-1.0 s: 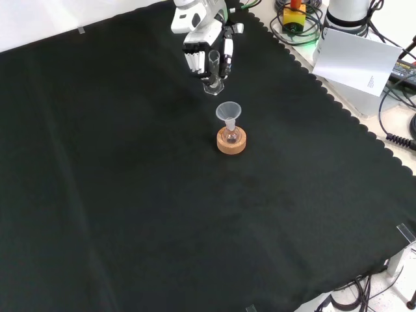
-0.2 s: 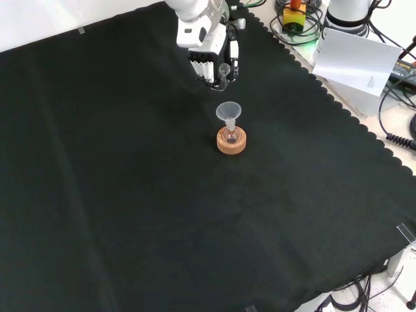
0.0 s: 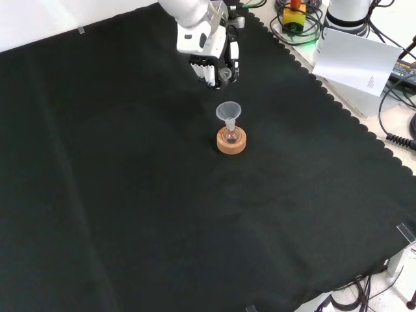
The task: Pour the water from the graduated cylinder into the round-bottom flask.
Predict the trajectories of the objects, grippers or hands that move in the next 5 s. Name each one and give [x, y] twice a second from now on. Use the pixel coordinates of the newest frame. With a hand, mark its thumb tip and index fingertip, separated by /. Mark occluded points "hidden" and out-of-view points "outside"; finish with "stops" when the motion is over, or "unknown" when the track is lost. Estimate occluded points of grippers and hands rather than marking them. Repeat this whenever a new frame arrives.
white five-fingered robot hand: [233, 80]/[217, 86] [235, 78]/[220, 89] [234, 76]/[219, 90] [233, 77]/[218, 91] [233, 78]/[218, 92] [234, 76]/[219, 90] [234, 75]/[220, 89] [235, 73]/[220, 88] [233, 71]/[219, 86] stops

